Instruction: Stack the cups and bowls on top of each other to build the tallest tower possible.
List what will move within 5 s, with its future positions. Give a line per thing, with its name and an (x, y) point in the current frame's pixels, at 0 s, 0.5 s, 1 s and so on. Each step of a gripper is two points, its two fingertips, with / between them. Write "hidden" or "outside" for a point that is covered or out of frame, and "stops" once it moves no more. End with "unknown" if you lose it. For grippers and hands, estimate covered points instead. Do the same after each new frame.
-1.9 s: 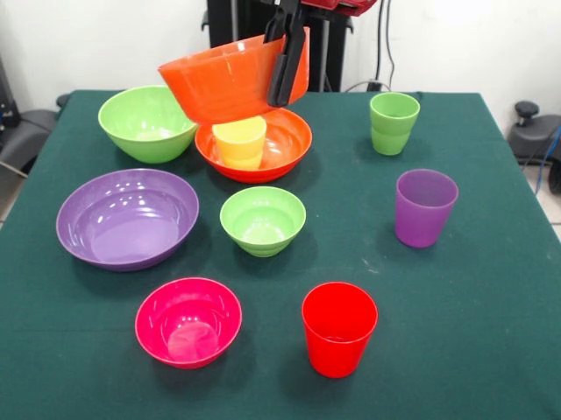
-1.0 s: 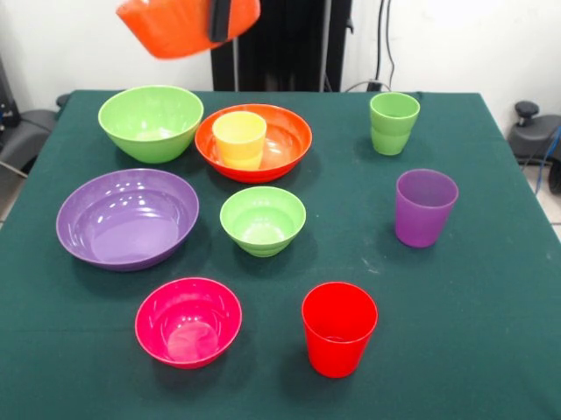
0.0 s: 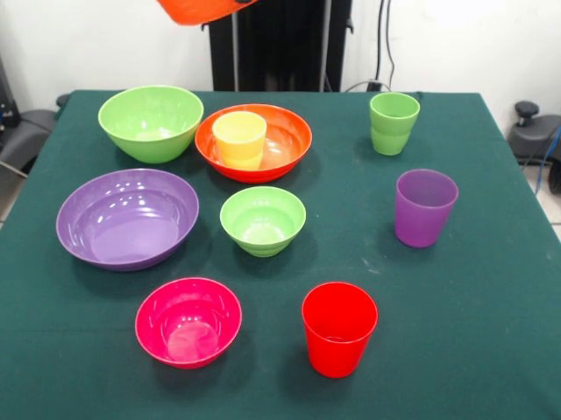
translucent orange bowl: (205, 0) (213, 30) (225, 47) (237, 54) (247, 66) (259, 83) (263, 93) (258, 92) stops
gripper: outside (231, 53)/(231, 53) (249, 75)/(249, 75) (260, 78)/(260, 78) (273, 92)/(273, 92) (287, 109)/(287, 109) (293, 119)/(293, 119) (285, 118)/(285, 118) stops

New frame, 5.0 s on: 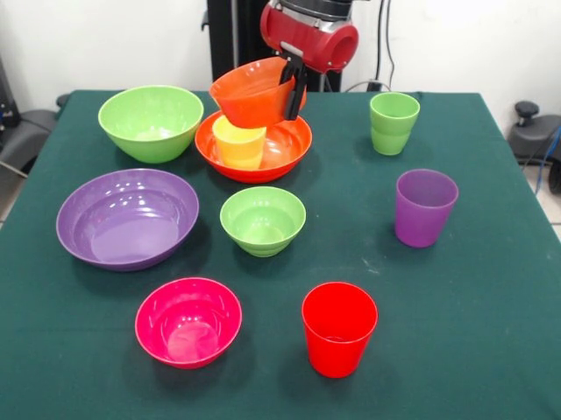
translucent orange bowl: (258, 93) (255, 99) (253, 101) (252, 97) (246, 97) (245, 97) (243, 103) (238, 110) stops
gripper: (284, 117)/(284, 117) (281, 123)/(281, 123) (278, 124)/(278, 124) (276, 121)/(276, 121) (269, 120)/(269, 120) (268, 120)/(268, 120) (267, 125)/(267, 125) (260, 133)/(260, 133) (263, 134)/(263, 134) (262, 130)/(262, 130) (262, 128)/(262, 128)

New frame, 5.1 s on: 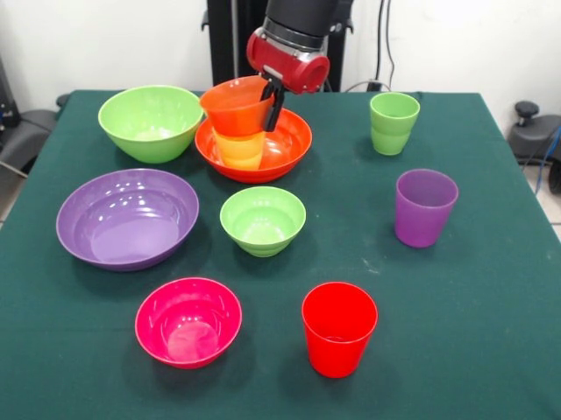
translucent orange bowl: (240, 106) (242, 108) (236, 109) (228, 109) (230, 109) (234, 109) (237, 107) (238, 106) (238, 105) (239, 105) (243, 105)

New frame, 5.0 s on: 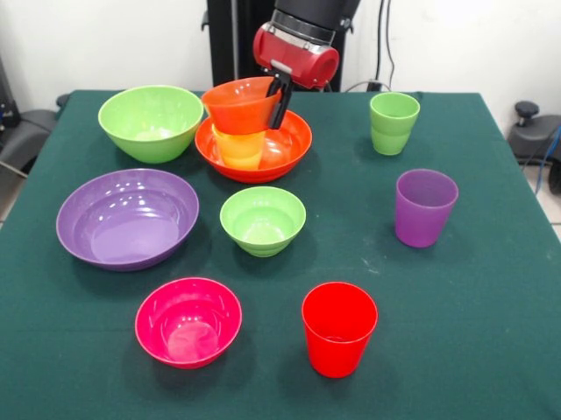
translucent orange bowl: (243, 105) (248, 106) (250, 106) (250, 106) (250, 106) (261, 125) (279, 148) (278, 148) (275, 149) (330, 175) (336, 185)
gripper: (269, 126)/(269, 126) (276, 126)/(276, 126) (277, 126)/(277, 126) (277, 126)/(277, 126) (277, 126)/(277, 126) (281, 128)/(273, 124) (288, 132)/(265, 120) (288, 132)/(265, 120) (287, 129)/(264, 117) (283, 93)/(261, 80) (279, 60)/(258, 46)

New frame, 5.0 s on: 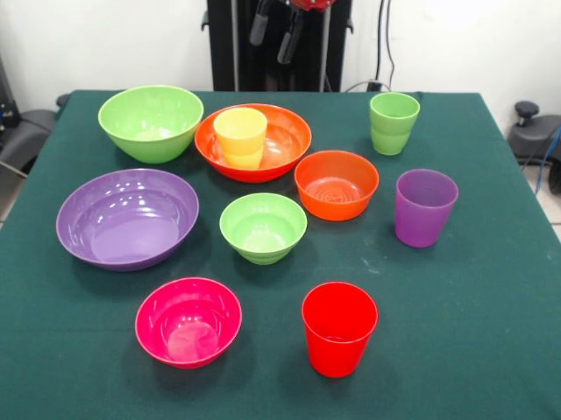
gripper: (279, 60)/(258, 46) (280, 59)/(259, 45) (280, 67)/(259, 53) (292, 91)/(271, 76) (312, 114)/(289, 99) (305, 127)/(283, 110) (298, 137)/(275, 120) (291, 144)/(267, 127) (278, 158)/(252, 140) (271, 164)/(246, 145) (273, 174)/(249, 155)

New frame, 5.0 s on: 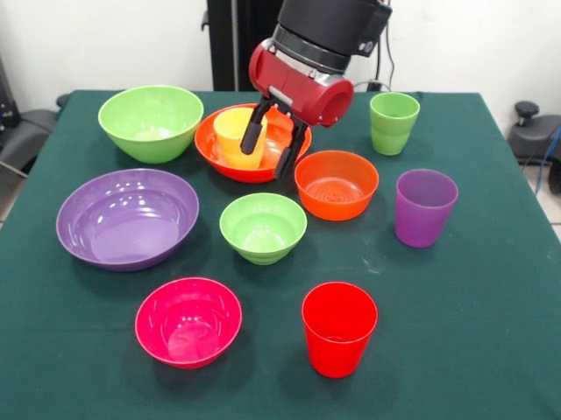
gripper: (276, 179)/(251, 159) (305, 194)/(278, 174) (329, 197)/(300, 176) (317, 202)/(290, 180) (289, 212)/(263, 189) (277, 232)/(252, 207) (271, 251)/(246, 225) (271, 255)/(246, 229) (273, 255)/(248, 229) (272, 258)/(248, 231) (261, 266)/(239, 240)

